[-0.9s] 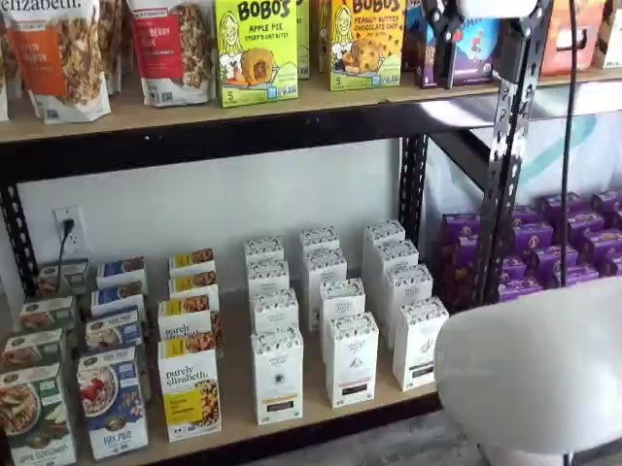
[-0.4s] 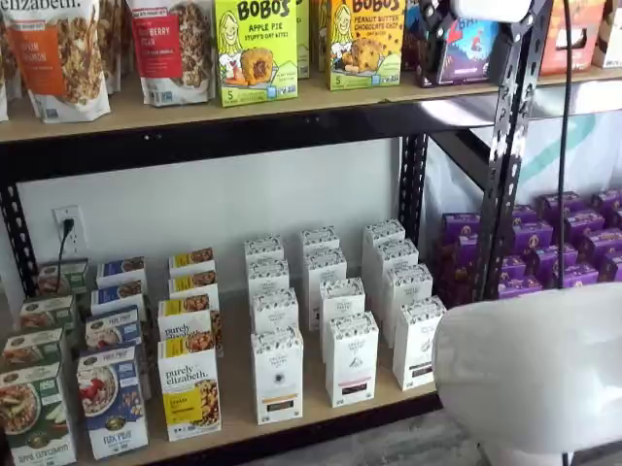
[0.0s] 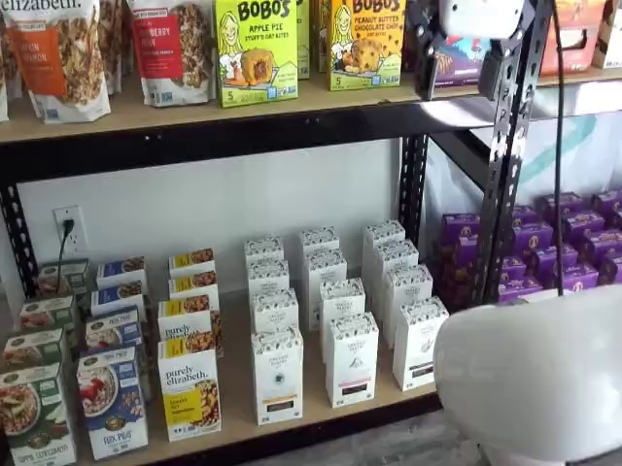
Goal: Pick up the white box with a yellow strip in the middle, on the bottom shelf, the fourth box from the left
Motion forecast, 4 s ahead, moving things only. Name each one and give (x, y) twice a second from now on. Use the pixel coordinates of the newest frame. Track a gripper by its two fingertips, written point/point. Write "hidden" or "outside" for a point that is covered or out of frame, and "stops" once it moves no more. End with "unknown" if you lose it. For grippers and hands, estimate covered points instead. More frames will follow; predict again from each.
gripper: (425, 92)/(483, 92) (399, 137)/(455, 131) (372, 189)/(425, 179) (336, 232)/(388, 225) (308, 263)/(357, 254) (280, 283)/(325, 276) (275, 291)/(318, 285) (267, 305)/(308, 299) (262, 328)/(302, 322)

